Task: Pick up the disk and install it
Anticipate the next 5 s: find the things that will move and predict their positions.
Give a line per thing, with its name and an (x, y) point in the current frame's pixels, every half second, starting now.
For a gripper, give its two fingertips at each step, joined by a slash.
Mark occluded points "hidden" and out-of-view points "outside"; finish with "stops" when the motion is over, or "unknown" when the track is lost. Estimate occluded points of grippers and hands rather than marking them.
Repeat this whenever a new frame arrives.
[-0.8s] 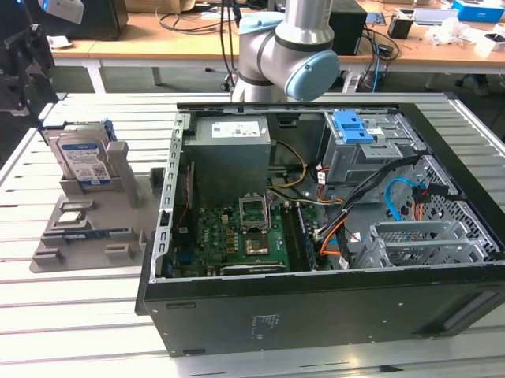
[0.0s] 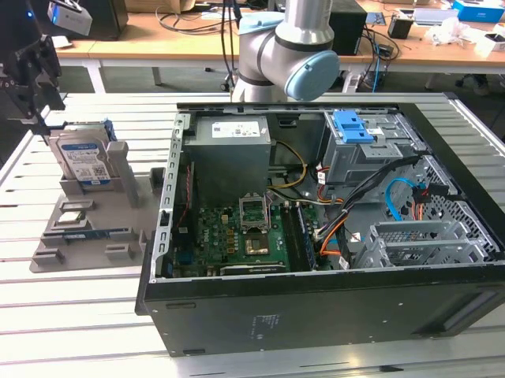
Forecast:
gripper: (59, 112)/(46, 134) (64, 112)/(52, 134) (68, 115)/(56, 136) (73, 122)/(63, 143) (75, 126)/(66, 147) (77, 130)/(69, 151) (79, 134)/(71, 155) (80, 134)/(72, 155) (80, 134)/(72, 155) (80, 134)/(72, 155) (79, 140)/(74, 152)

